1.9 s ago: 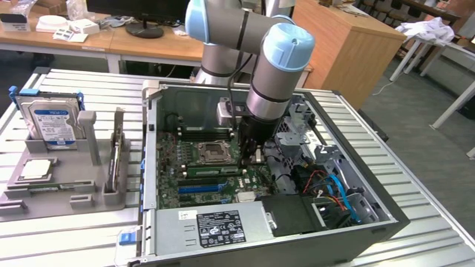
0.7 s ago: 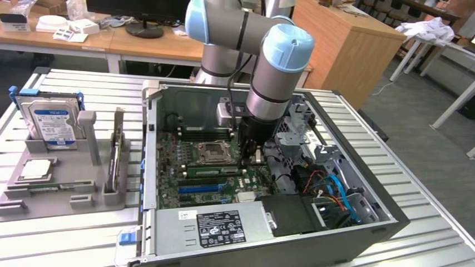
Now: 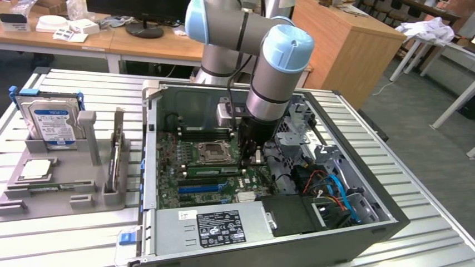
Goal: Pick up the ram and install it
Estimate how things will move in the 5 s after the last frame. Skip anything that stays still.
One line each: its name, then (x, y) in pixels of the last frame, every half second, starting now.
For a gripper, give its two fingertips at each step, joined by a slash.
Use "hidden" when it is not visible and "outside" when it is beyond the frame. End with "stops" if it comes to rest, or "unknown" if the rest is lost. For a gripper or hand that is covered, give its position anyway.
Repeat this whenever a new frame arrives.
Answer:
gripper: (241, 168)/(241, 168) (241, 168)/(241, 168) (241, 168)/(241, 168) (241, 166)/(241, 166) (242, 163)/(242, 163) (243, 160)/(243, 161) (244, 160)/(244, 160) (241, 160)/(241, 160) (233, 160)/(233, 160) (225, 160)/(225, 161) (218, 161)/(218, 161)

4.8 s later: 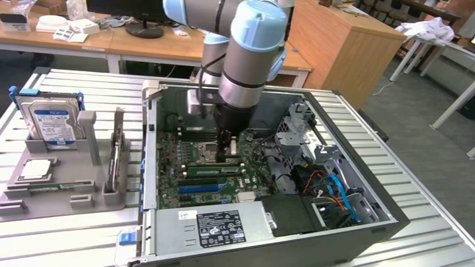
gripper: (221, 161)/(221, 161) (214, 161)/(214, 161) (209, 161)/(209, 161) (207, 161)/(207, 161) (206, 164)/(206, 164) stops

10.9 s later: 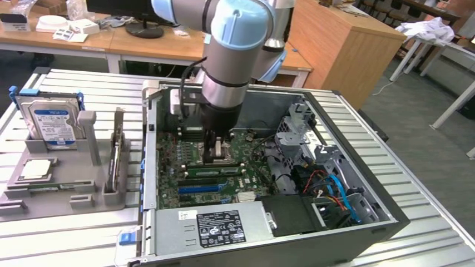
gripper: (207, 162)/(207, 162) (208, 157)/(208, 157) (209, 153)/(209, 154) (209, 150)/(209, 150) (210, 146)/(210, 147) (211, 142)/(211, 142) (212, 138)/(212, 138) (213, 135)/(213, 135) (213, 134)/(213, 134) (214, 134)/(214, 134) (220, 134)/(220, 134)

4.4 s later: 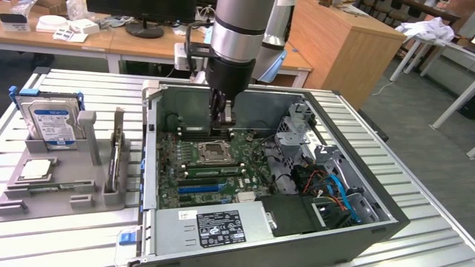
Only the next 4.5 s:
gripper: (213, 134)/(213, 134) (218, 134)/(218, 134) (225, 134)/(225, 134) (230, 134)/(230, 135) stops

